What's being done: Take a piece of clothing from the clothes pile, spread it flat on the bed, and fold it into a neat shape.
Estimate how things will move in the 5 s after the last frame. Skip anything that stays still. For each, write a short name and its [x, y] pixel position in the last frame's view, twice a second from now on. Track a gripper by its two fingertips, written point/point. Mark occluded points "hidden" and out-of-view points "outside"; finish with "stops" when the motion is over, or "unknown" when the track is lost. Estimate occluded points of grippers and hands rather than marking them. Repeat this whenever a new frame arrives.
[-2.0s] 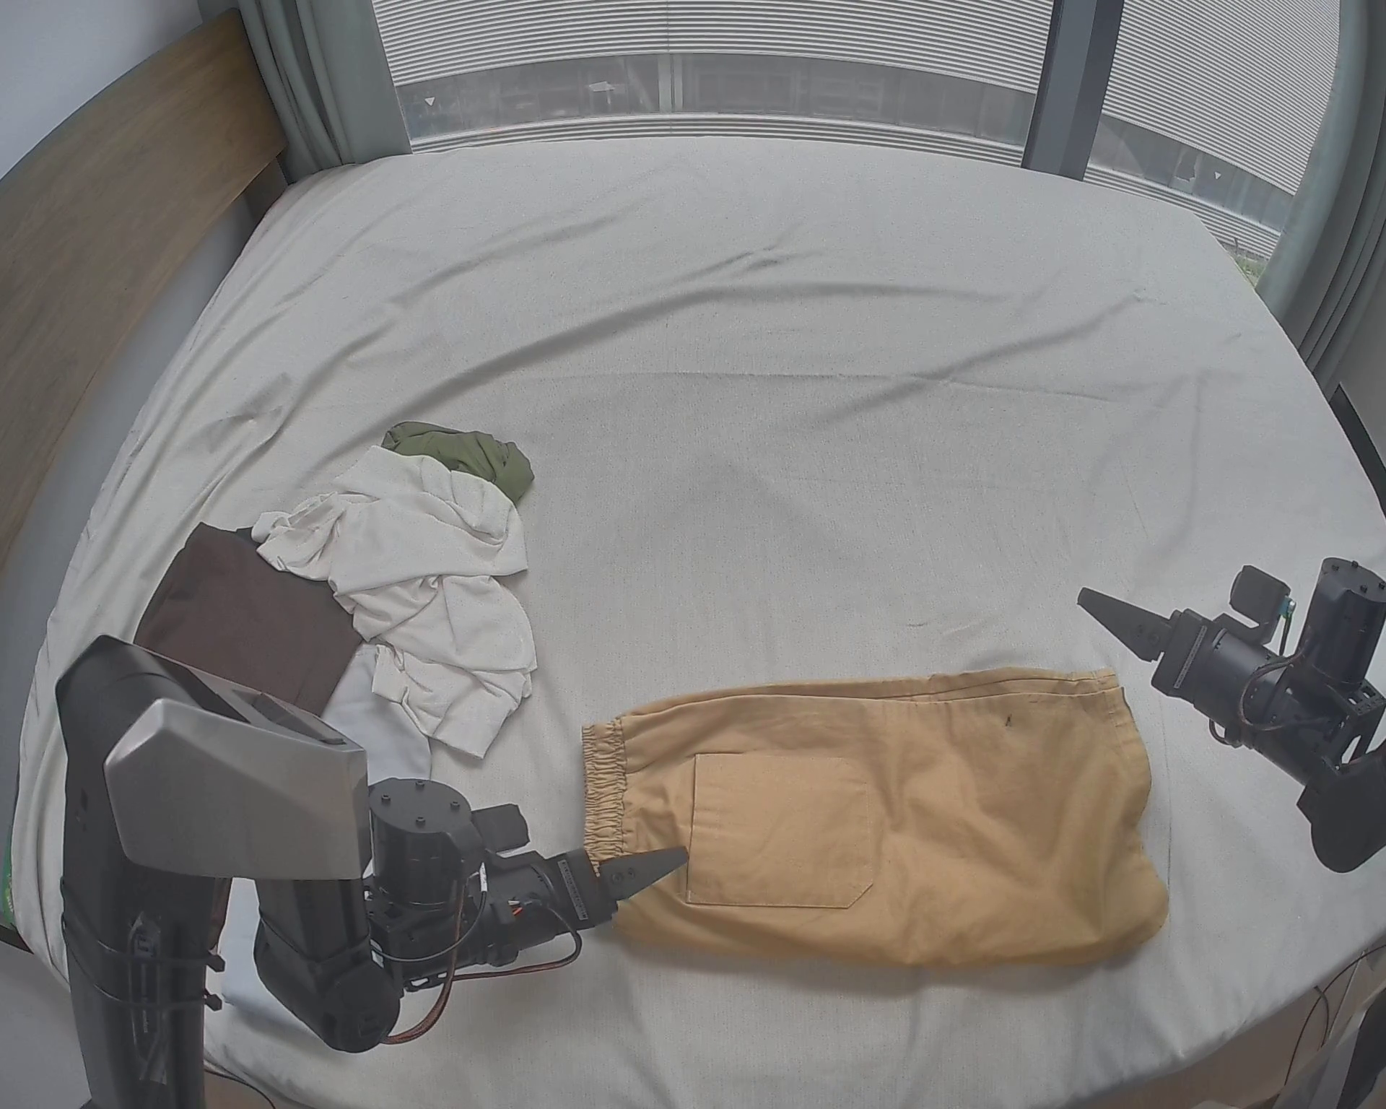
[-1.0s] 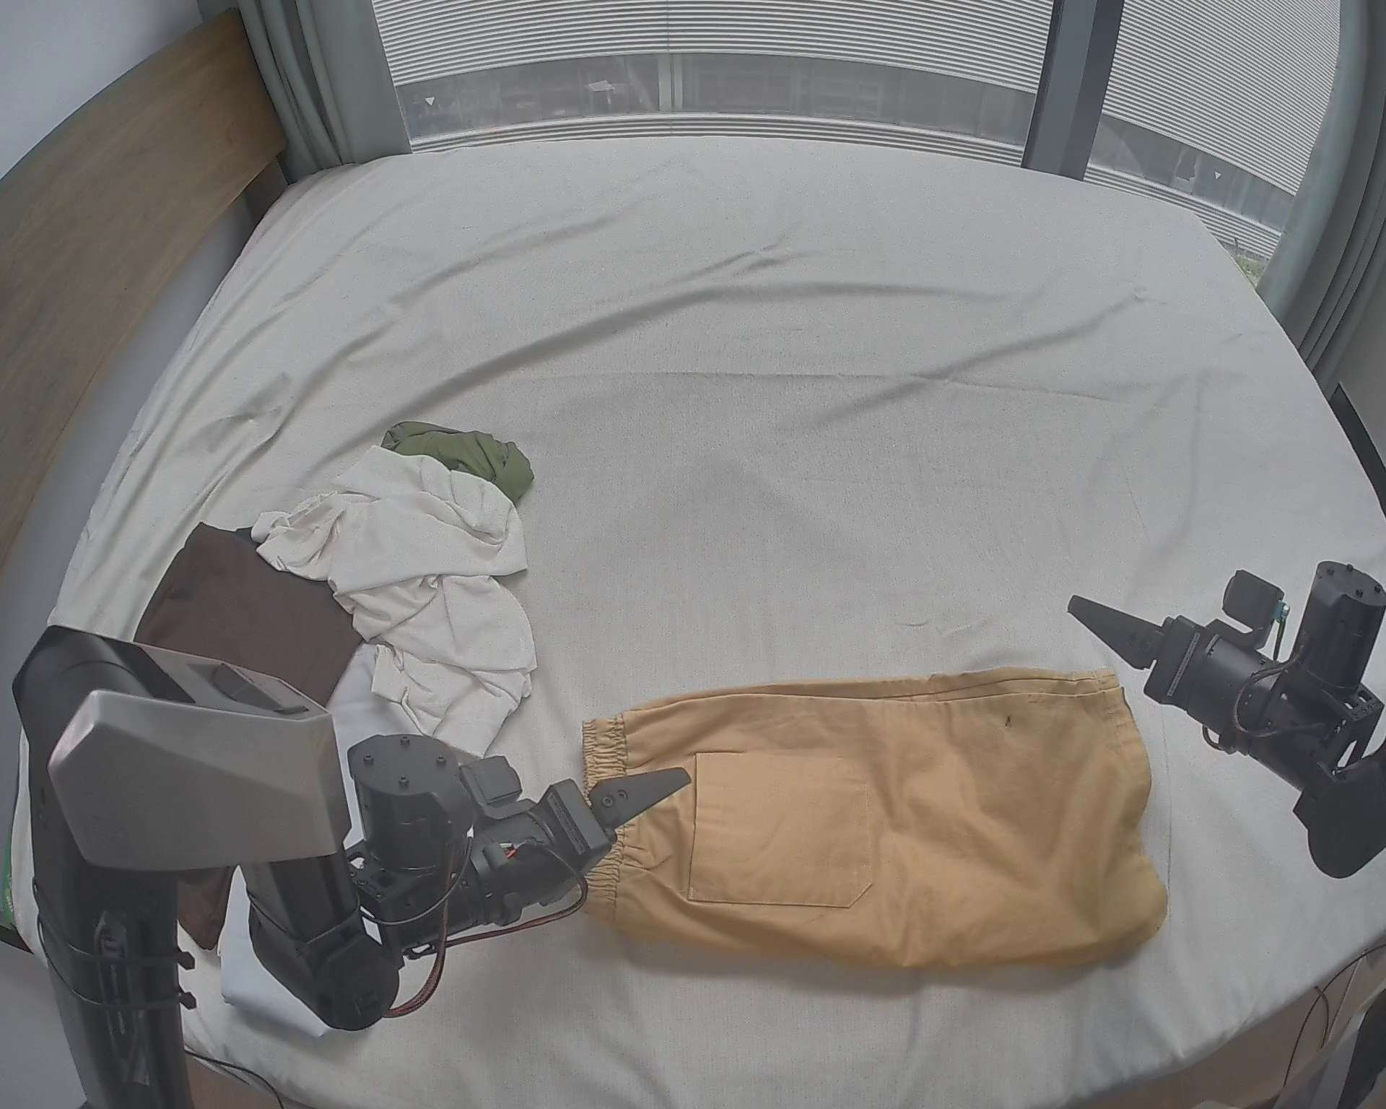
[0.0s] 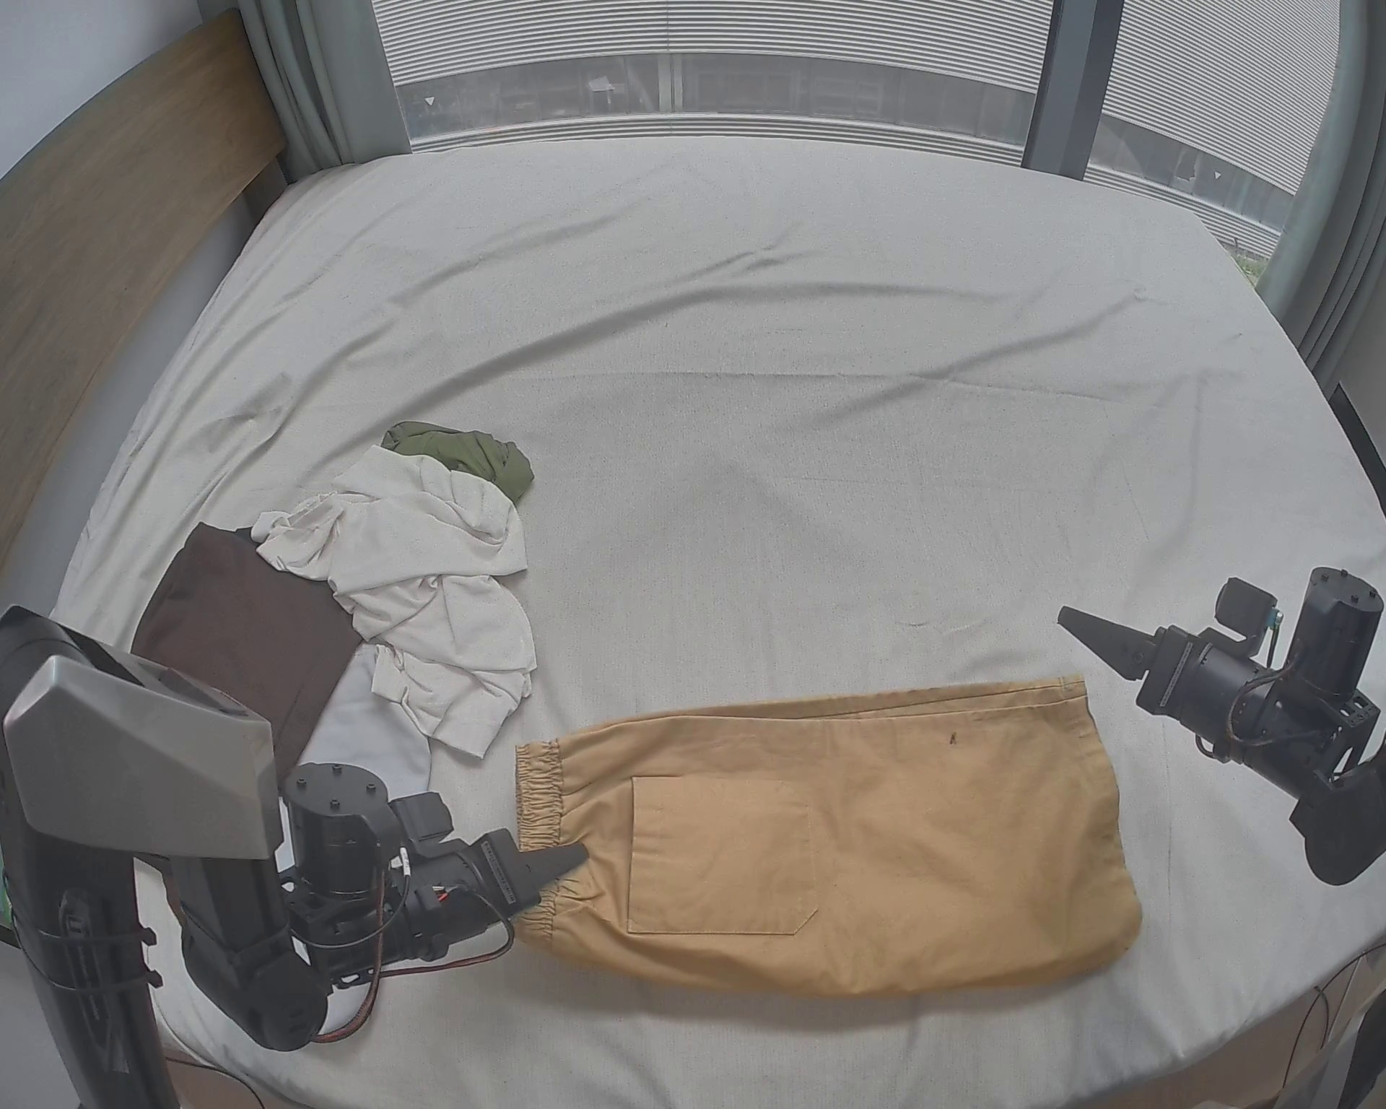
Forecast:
tan trousers: [838, 840] [782, 851] [799, 850] [826, 847] [867, 841] [907, 841] [923, 844] [927, 849] [933, 853] stops
robot's left gripper: [568, 856]/[576, 851] [505, 855]/[513, 850] [537, 829]/[546, 824] [627, 799]/[636, 796] [740, 777]/[751, 776] [841, 788]/[854, 787] [902, 807]/[915, 807] [950, 821]/[963, 821] [985, 841]/[998, 840] [967, 837]/[1003, 836] [926, 824]/[1025, 818]
robot's right gripper: [1067, 608]/[1122, 625] [1053, 622]/[1109, 636] [1035, 641]/[1092, 651] [1033, 643]/[1090, 652] [1038, 638]/[1094, 648] [1049, 623]/[1105, 635] [1082, 592]/[1137, 611] [1086, 586]/[1139, 605] [1087, 581]/[1141, 600] stops

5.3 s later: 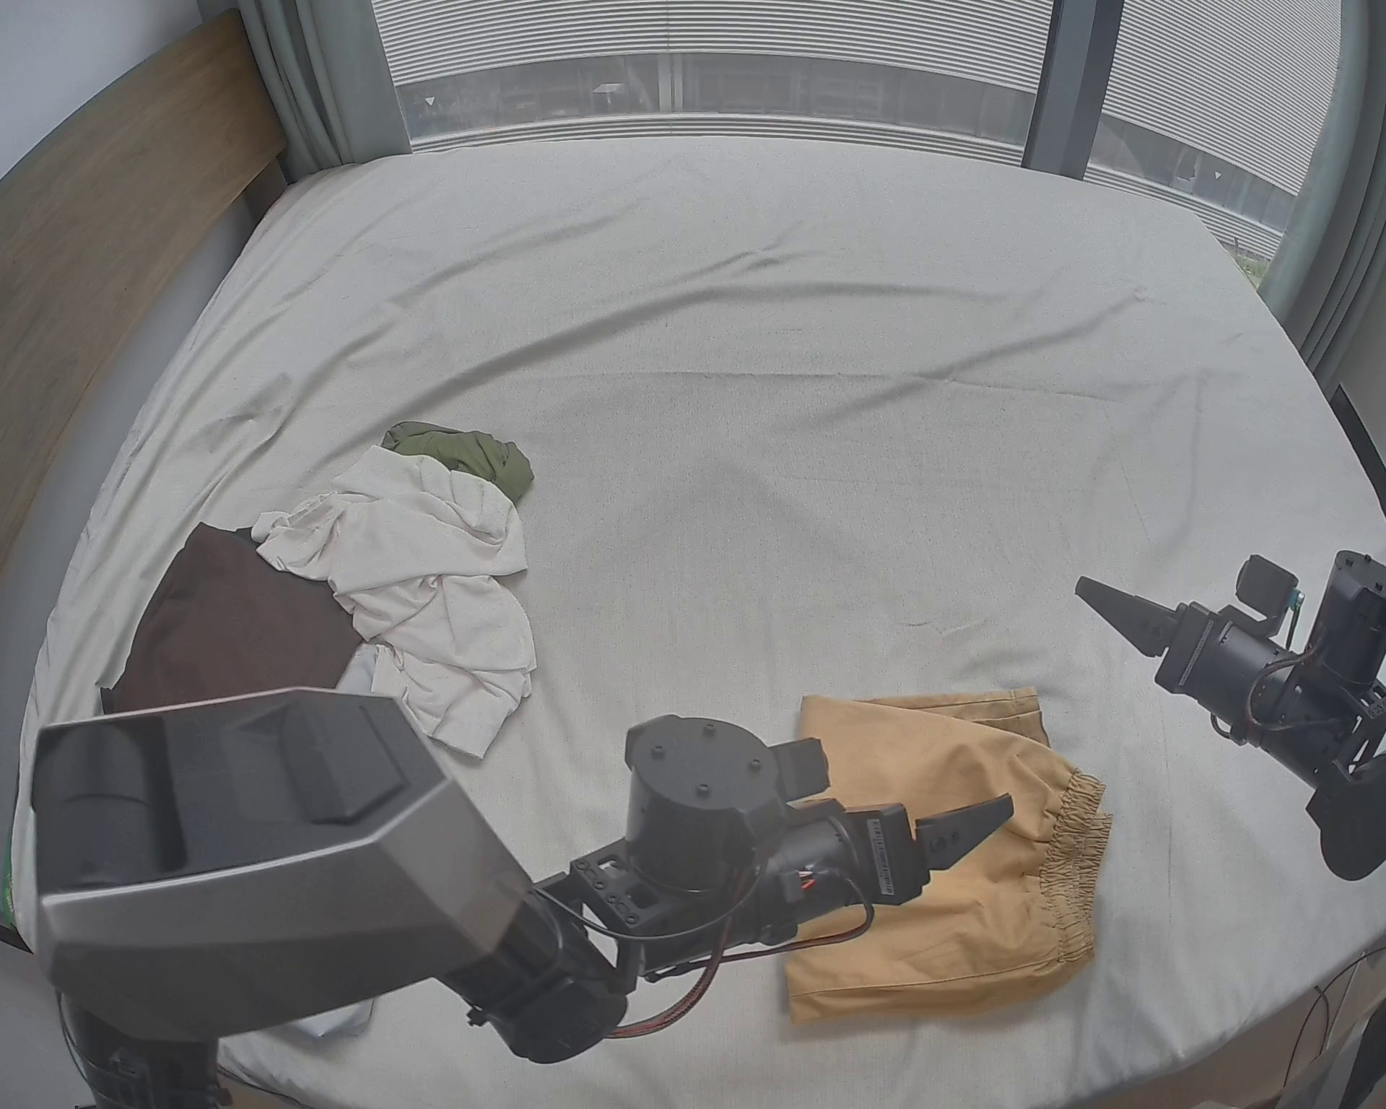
robot's left gripper: [897, 809]/[1000, 800] [771, 761]/[880, 746] [564, 725]/[649, 713] [389, 687]/[452, 703] [333, 718]/[416, 789] [335, 770]/[419, 846] [340, 798]/[422, 874] [342, 799]/[425, 875] [346, 802]/[429, 880] stops
robot's right gripper: [1084, 578]/[1138, 596] [1076, 577]/[1128, 592] [1067, 584]/[1121, 597] [1062, 618]/[1118, 626] [1059, 703]/[1126, 692] [1075, 792]/[1145, 762] [1071, 874]/[1141, 842] [1044, 924]/[1107, 896] [1017, 922]/[1074, 892] [990, 933]/[1043, 909] [1003, 915]/[1014, 911]

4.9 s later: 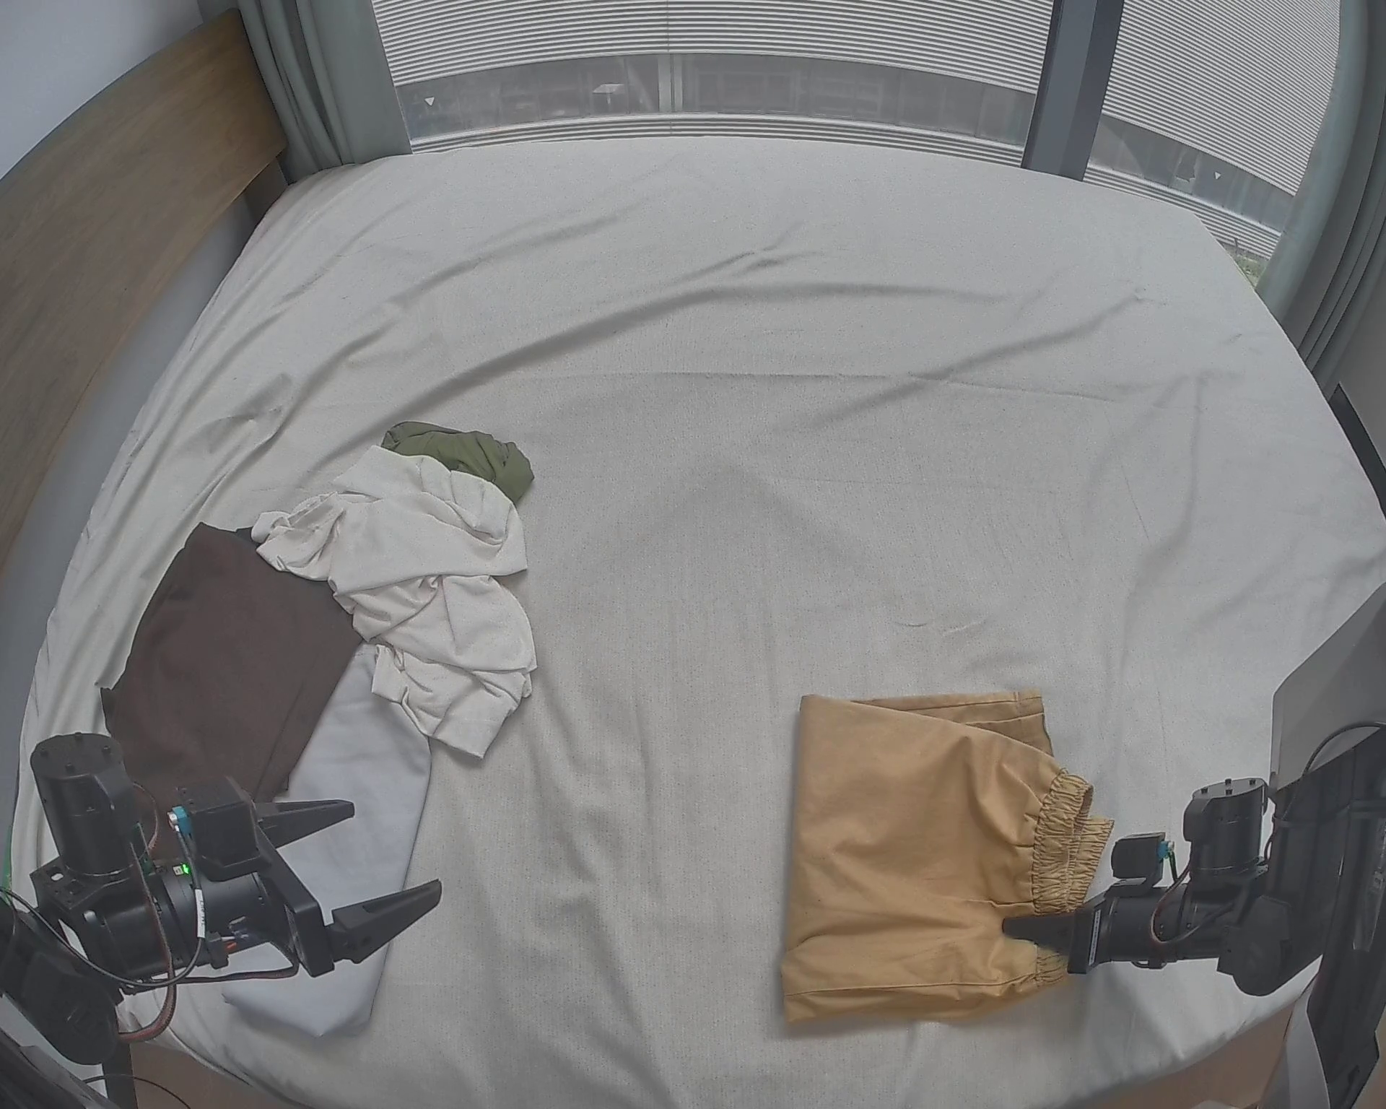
tan trousers: [933, 856] [926, 851] [920, 815] [899, 754] [850, 657] [816, 561] [775, 495] [738, 465] [733, 494] [744, 550] [752, 584]
robot's left gripper: [353, 807]/[435, 886] [352, 806]/[435, 886] [357, 806]/[440, 890] [365, 813]/[448, 899] [365, 813]/[448, 899] [373, 818]/[456, 905] [374, 819]/[456, 906] [376, 822]/[458, 908] [378, 825]/[460, 910] [379, 823]/[461, 909] [377, 808]/[460, 894]
robot's right gripper: [1006, 919]/[1016, 914] [994, 878]/[1004, 873] [991, 821]/[998, 813] [975, 700]/[980, 694] [919, 560]/[925, 562] [890, 471]/[897, 477] [842, 396]/[851, 404] [788, 354]/[797, 361] [782, 488]/[792, 492] [818, 593]/[829, 596] [818, 617]/[876, 629]

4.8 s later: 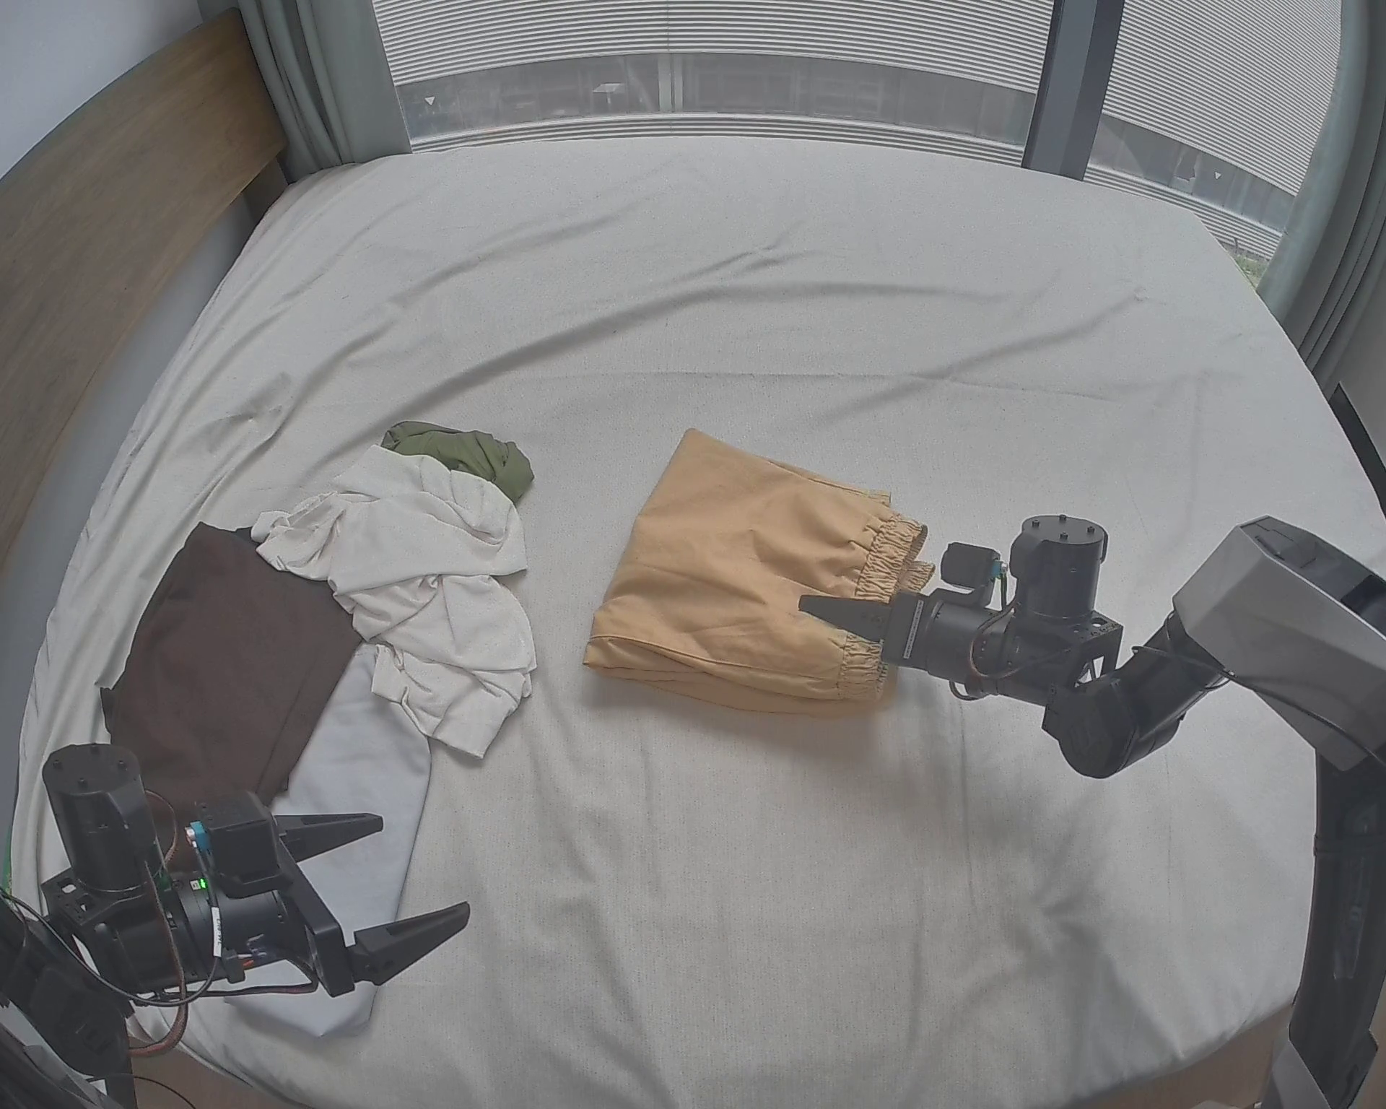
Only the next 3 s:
robot's left gripper: [381, 819]/[463, 907] [374, 804]/[457, 890] [335, 831]/[412, 932] [298, 936]/[364, 1062] [234, 985]/outside [188, 994]/outside [75, 924]/[173, 1000]
robot's right gripper: [803, 596]/[857, 608] [888, 642]/[943, 646] [1088, 703]/[1117, 678] [1244, 813]/[1251, 760] [1320, 932]/[1337, 860] [1323, 909]/outside [1339, 893]/outside

